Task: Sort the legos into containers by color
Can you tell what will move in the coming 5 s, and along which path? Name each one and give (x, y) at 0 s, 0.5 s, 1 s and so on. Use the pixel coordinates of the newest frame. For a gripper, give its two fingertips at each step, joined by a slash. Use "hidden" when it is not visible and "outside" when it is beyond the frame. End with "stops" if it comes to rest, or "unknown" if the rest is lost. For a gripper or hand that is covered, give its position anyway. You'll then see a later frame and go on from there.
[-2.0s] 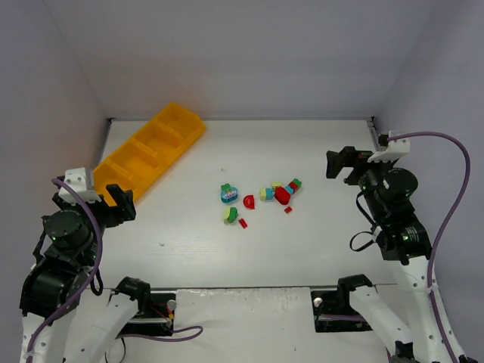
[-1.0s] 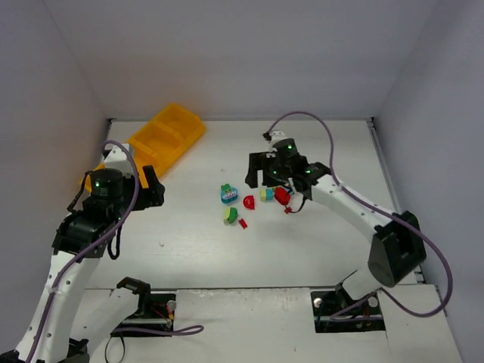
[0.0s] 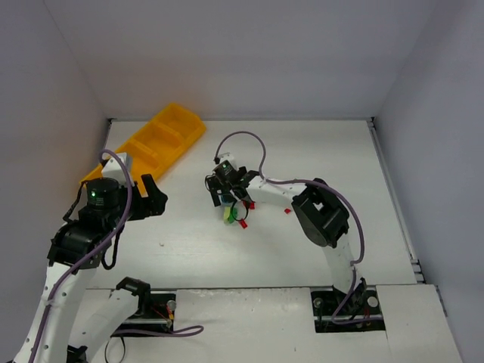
small green square brick: hidden hidden (233, 167) (240, 175) (239, 180) (239, 181) (239, 183) (230, 180) (199, 168) (126, 173) (112, 187)
blue oval printed brick: (229, 195) hidden (239, 175) (247, 181) (247, 183) (247, 184) (247, 185) (248, 188) (254, 196) hidden hidden
robot's left gripper: (140, 199)/(166, 195) (146, 199)/(171, 196) (184, 177)/(205, 176) (220, 168)/(234, 166) (234, 175)/(245, 174) (237, 176)/(244, 175) (241, 179)/(246, 179) (231, 175)/(234, 174) (196, 164)/(200, 162) (114, 174)/(122, 170) (103, 182)/(110, 178)
robot's right gripper: (218, 200)/(241, 192) (222, 198)/(237, 191) (229, 181)/(244, 167) (238, 188)/(251, 173) (237, 192)/(249, 176) (238, 194)/(250, 178) (237, 194)/(250, 178) (240, 200)/(252, 183) (246, 205)/(258, 189) (242, 205)/(255, 190) (243, 207)/(256, 193)

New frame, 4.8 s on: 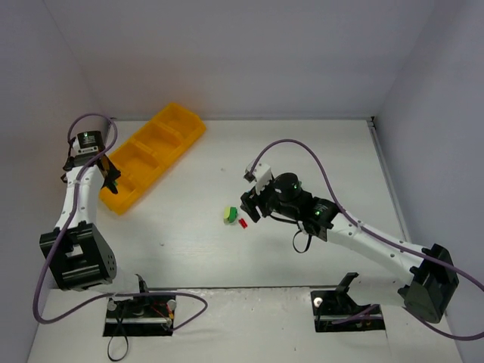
small green square brick: (113, 184) (111, 191) (111, 195) (112, 193) (112, 193) (112, 193) (112, 193) (112, 193) (112, 193) hidden hidden
blue oval printed brick: hidden hidden hidden hidden (249, 197) (249, 196) (248, 195) (248, 192) (198, 173) (144, 158) (139, 163)
robot's left gripper: (104, 184)/(111, 179) (104, 182)/(111, 177) (103, 184)/(118, 175) (194, 162)/(210, 159) (236, 179)/(248, 178) (243, 189)/(254, 191) (251, 194)/(255, 194) (254, 189)/(258, 189) (198, 167)/(204, 165) (131, 153)/(139, 150) (127, 160)/(143, 154)
robot's right gripper: (242, 206)/(254, 191) (246, 208)/(259, 194) (246, 208)/(259, 194) (243, 206)/(256, 191) (242, 206)/(253, 189) (241, 205)/(253, 189) (242, 206)/(253, 190) (239, 208)/(257, 183) (243, 208)/(263, 184) (249, 204)/(272, 184) (256, 200)/(282, 184)

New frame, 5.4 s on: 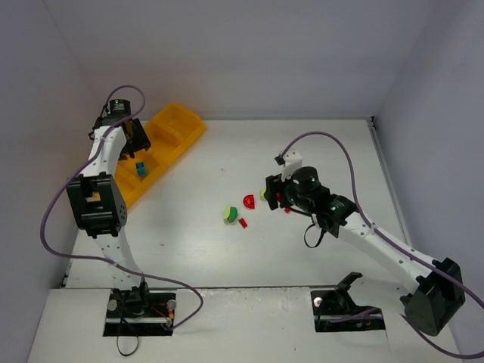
green curved brick: (233, 215) (233, 215) (233, 215) (233, 215) (233, 215) (233, 215) (234, 215) (234, 215) (240, 202) (249, 187) (252, 183)
lime curved brick: (227, 215) (227, 215) (227, 215) (227, 215) (227, 215) (227, 215) (228, 215) (228, 215) (234, 202) (242, 189) (246, 185)
robot's left gripper: (129, 158)/(146, 150) (191, 183)/(209, 181) (214, 208)/(230, 209) (217, 206)/(233, 206) (220, 209)/(236, 207) (224, 211)/(239, 210) (224, 211)/(236, 210) (226, 213)/(237, 214) (231, 204)/(241, 203) (245, 185)/(253, 184) (248, 181)/(256, 179)
robot's right gripper: (265, 195)/(281, 187) (258, 200)/(269, 196) (253, 202)/(265, 199) (253, 204)/(265, 201) (255, 204)/(266, 202) (257, 206)/(268, 204) (258, 207)/(269, 206) (259, 209)/(270, 207) (257, 207)/(269, 205) (247, 193)/(266, 189) (249, 188)/(264, 186)

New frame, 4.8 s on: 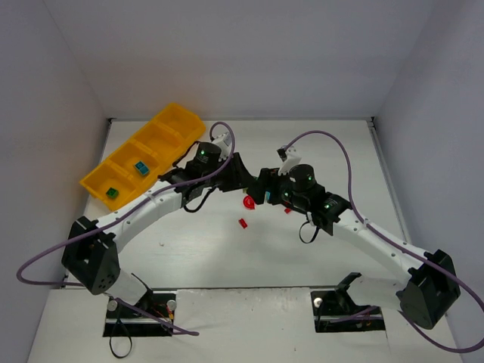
green curved brick: (252, 184) (253, 182) (255, 180) (255, 179) (254, 179) (253, 177) (254, 176) (255, 178) (256, 180) (257, 172) (256, 163)
lime curved brick: (245, 186) (247, 184) (247, 182) (247, 182) (247, 181) (247, 180) (247, 179) (248, 181) (249, 183) (250, 175) (249, 166)
robot's left gripper: (247, 184)/(255, 182) (248, 182)/(256, 180) (249, 180)/(256, 178) (249, 180)/(256, 178) (248, 180)/(256, 178) (249, 179)/(256, 178) (250, 178)/(257, 176) (249, 180)/(261, 177) (245, 182)/(257, 178) (224, 160)/(232, 158) (228, 155)/(233, 162)
robot's right gripper: (248, 190)/(266, 187) (249, 188)/(263, 186) (250, 186)/(260, 185) (250, 186)/(260, 185) (250, 186)/(261, 185) (250, 185)/(260, 183) (250, 183)/(258, 181) (252, 184)/(260, 182) (253, 188)/(261, 185) (255, 184)/(262, 181) (259, 166)/(261, 163)

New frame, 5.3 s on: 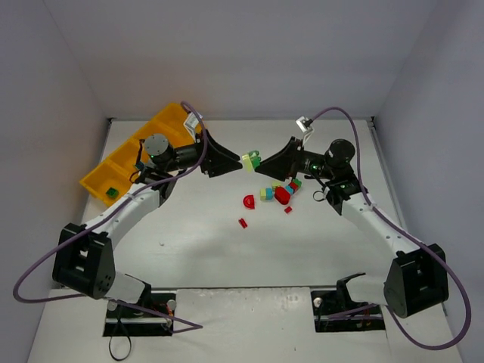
green curved brick: (255, 159) (253, 158) (253, 157) (257, 156) (261, 156) (264, 163) (267, 168) (268, 169) (266, 169) (263, 169) (261, 169)
lime curved brick: (247, 162) (246, 161) (246, 160) (242, 159) (233, 159) (191, 143) (159, 133) (163, 148) hidden hidden hidden
robot's left gripper: (241, 157)/(243, 164) (246, 155)/(248, 162) (249, 158)/(250, 162) (250, 159)/(250, 161) (238, 158)/(238, 159) (176, 123)/(182, 121) (155, 136)/(162, 134) (154, 136)/(163, 133) (153, 132)/(171, 127) (220, 150)/(236, 150) (246, 160)/(264, 158)
robot's right gripper: (256, 168)/(258, 165) (255, 167)/(256, 164) (255, 166)/(255, 163) (255, 167)/(256, 163) (262, 165)/(263, 162) (264, 171)/(267, 168) (267, 176)/(270, 173) (268, 176)/(272, 173) (269, 175)/(273, 172) (267, 173)/(271, 169) (261, 176)/(266, 172)

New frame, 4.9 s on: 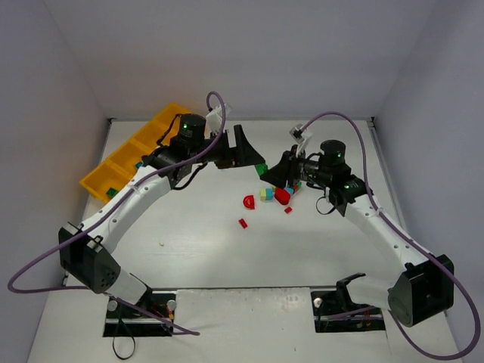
green curved brick: (262, 169) (259, 169) (256, 169) (193, 166) (112, 171) (120, 186) (123, 189) hidden hidden (123, 189) (123, 189)
robot's left gripper: (245, 161)/(263, 159) (248, 164)/(267, 161) (261, 166)/(265, 165) (161, 154)/(166, 151) (109, 172)/(114, 168) (104, 176)/(117, 167) (138, 164)/(153, 157) (223, 192)/(243, 192) (240, 195)/(259, 196) (239, 202)/(256, 204) (242, 202)/(251, 203)
robot's right gripper: (261, 176)/(266, 172) (260, 175)/(266, 171) (259, 178)/(268, 173) (258, 186)/(276, 176) (261, 193)/(278, 184) (264, 201)/(282, 192) (271, 197)/(286, 192) (277, 196)/(296, 193) (280, 197)/(300, 194) stops

